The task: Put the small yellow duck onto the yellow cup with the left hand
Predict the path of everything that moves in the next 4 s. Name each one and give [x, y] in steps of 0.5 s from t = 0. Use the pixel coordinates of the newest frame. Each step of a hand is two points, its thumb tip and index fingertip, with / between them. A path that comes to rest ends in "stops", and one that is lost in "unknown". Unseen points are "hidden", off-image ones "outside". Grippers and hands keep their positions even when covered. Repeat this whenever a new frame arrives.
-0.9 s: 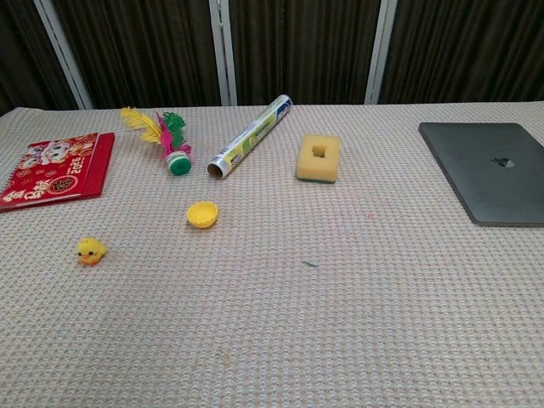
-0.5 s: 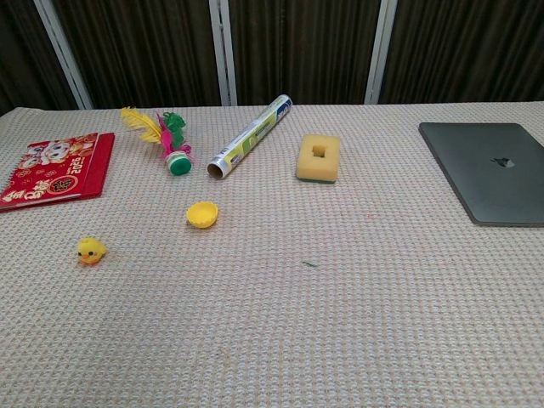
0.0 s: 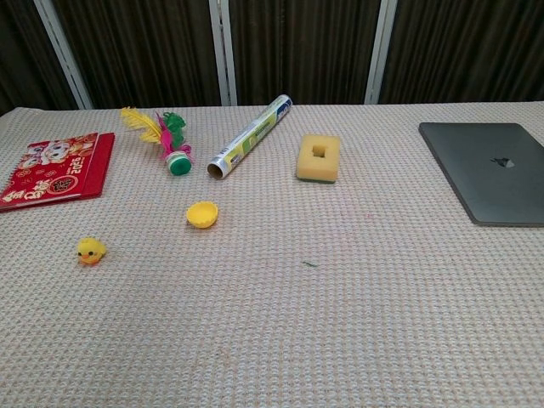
small yellow duck: [91, 251] [91, 251] [91, 251] [95, 248] [114, 213] [164, 198] [194, 204] [201, 211] [201, 211]
left robot hand: outside [66, 250]/[74, 213] [79, 260]/[84, 230] [92, 257]/[91, 235] [112, 221]/[109, 200] [163, 206]/[159, 186] [193, 212]/[191, 188] [186, 215]/[198, 165] [128, 203]/[143, 137]

